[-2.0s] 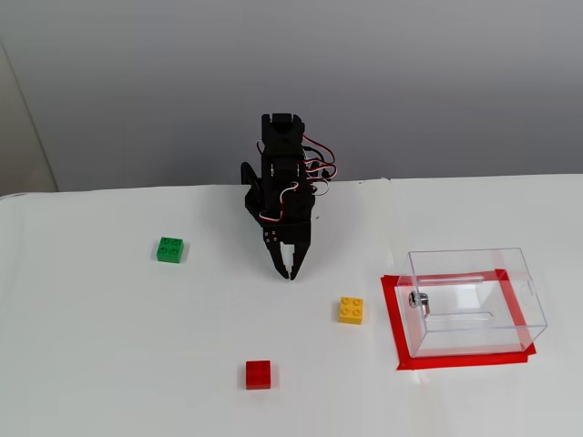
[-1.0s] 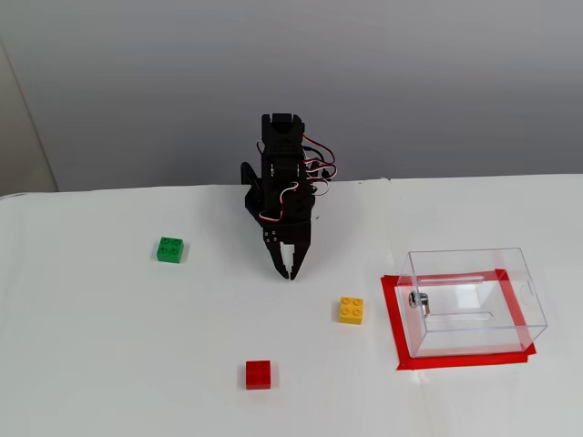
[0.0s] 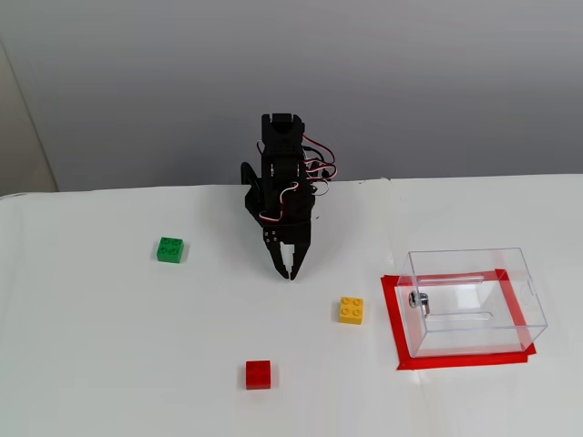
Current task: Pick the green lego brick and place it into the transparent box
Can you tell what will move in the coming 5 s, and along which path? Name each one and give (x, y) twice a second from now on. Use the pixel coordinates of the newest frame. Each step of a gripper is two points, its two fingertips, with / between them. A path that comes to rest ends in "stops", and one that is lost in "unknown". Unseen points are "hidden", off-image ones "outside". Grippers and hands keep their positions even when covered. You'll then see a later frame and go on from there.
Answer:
black robot gripper: (288, 279)/(292, 280) (288, 279)/(292, 280) (277, 276)/(281, 278) (266, 274)/(270, 276) (235, 261)/(239, 265) (199, 246)/(202, 251) (174, 235)/(177, 245) (170, 234)/(173, 247) (162, 240)/(162, 256) (164, 243)/(165, 261) (170, 244)/(173, 263)

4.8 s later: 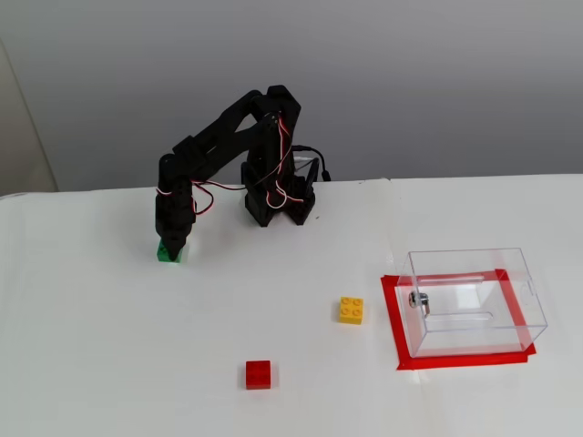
green lego brick: (170, 250) (170, 250) (167, 248) (164, 246) (168, 242) (201, 246) (272, 261) (354, 259) (435, 257) (473, 265) (482, 276)
black robot gripper: (170, 242)/(173, 261) (170, 246)/(173, 267) (165, 243)/(169, 264) (160, 240)/(164, 260) (160, 236)/(169, 256) (189, 244)/(209, 258) (257, 267)/(287, 269) (341, 272)/(369, 261) (425, 273)/(446, 253) (462, 279)/(479, 254) (468, 285)/(486, 258)

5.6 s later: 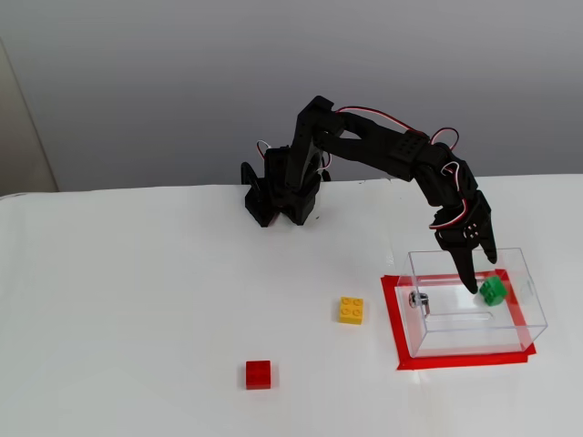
black robot gripper: (475, 292)/(494, 262) (443, 289)/(457, 271) (412, 287)/(420, 280) (356, 283)/(363, 282) (316, 276)/(322, 276) (292, 275)/(298, 275) (292, 283)/(298, 283) (292, 291)/(298, 292) (291, 281)/(296, 281) stops

